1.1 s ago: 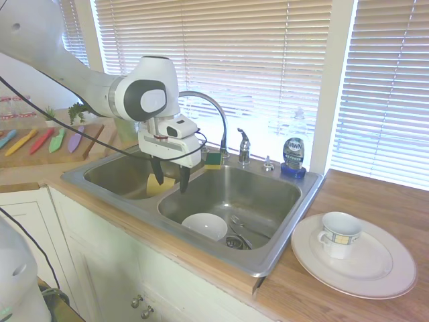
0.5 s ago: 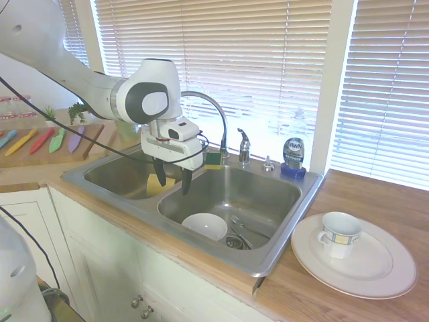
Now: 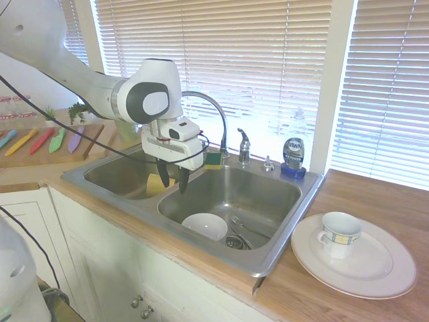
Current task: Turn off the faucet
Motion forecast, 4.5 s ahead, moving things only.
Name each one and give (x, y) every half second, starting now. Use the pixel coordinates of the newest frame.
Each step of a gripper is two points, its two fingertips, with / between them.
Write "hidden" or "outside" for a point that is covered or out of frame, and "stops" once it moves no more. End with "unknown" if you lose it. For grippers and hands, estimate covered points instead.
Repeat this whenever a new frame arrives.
gripper: (184, 191)/(168, 184) (182, 187)/(175, 184) (211, 159)/(210, 159) (230, 131)/(230, 131) (239, 122)/(239, 122) (240, 128)/(240, 128) (241, 129)/(241, 129) (237, 136)/(237, 136) (233, 137)/(233, 137) (214, 165)/(214, 165)

